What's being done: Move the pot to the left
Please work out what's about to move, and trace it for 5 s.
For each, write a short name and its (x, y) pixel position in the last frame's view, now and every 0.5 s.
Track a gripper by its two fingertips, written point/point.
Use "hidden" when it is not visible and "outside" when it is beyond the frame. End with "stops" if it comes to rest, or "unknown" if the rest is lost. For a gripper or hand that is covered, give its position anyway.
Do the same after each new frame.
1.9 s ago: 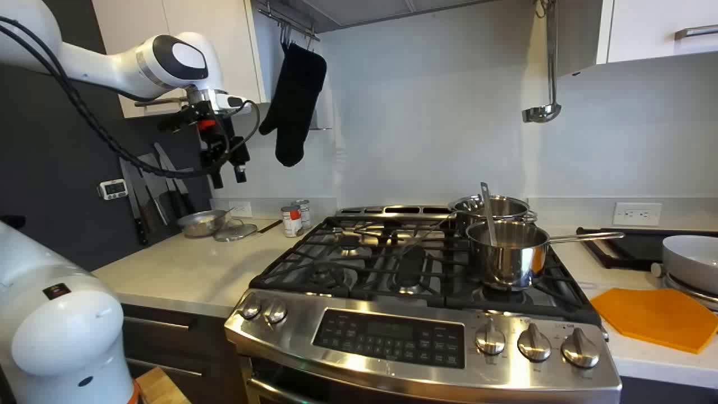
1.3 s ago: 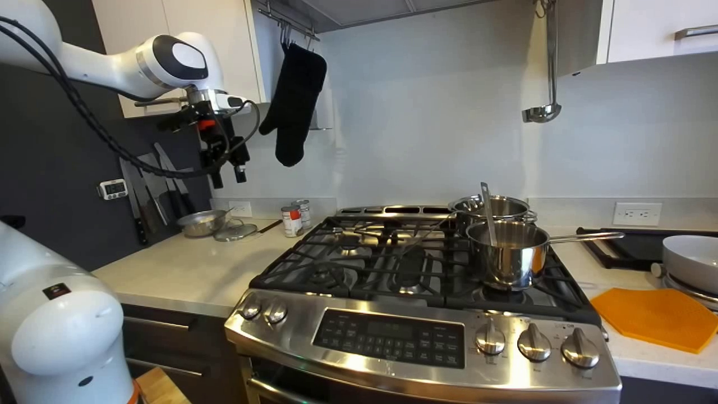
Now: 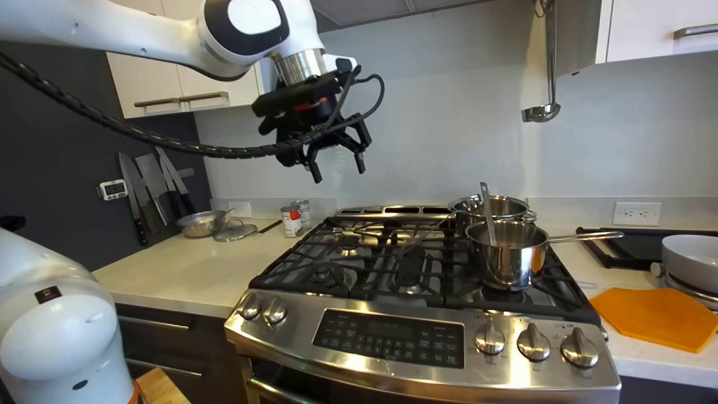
gripper: (362, 172)/(321, 182) (399, 179)/(357, 191) (400, 178)/(358, 189) (420, 177)/(376, 189) (441, 190)/(399, 197) (461, 209)/(421, 216) (480, 221)/(441, 227) (484, 226)/(446, 232) (477, 238)/(454, 241) (476, 244)/(460, 246) (475, 244)/(467, 245)

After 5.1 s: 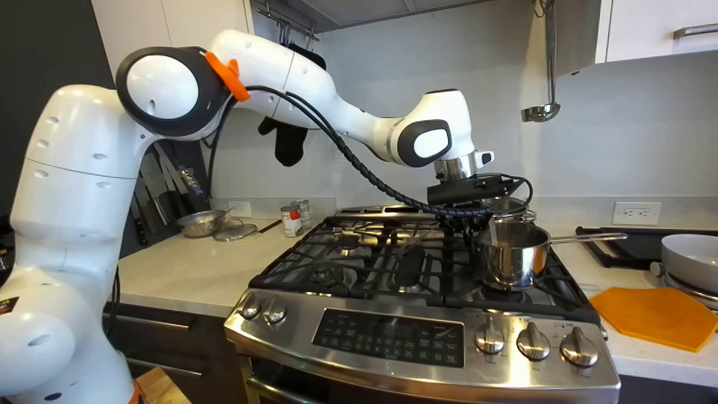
steel saucepan with long handle: (514, 254) (514, 253) (499, 247) (452, 219) (419, 209) (400, 213) (380, 217) (360, 221) (339, 226) (327, 231) (324, 235)
gripper: (473, 245)/(469, 245) (472, 245)/(470, 245) (459, 235)/(456, 236) (417, 211)/(414, 212) (361, 203)/(359, 204) (342, 206)/(340, 207) (342, 207)/(340, 208) (327, 222)/(324, 223) (309, 222)/(306, 222) (295, 227)/(293, 228) (295, 232)/(293, 233)

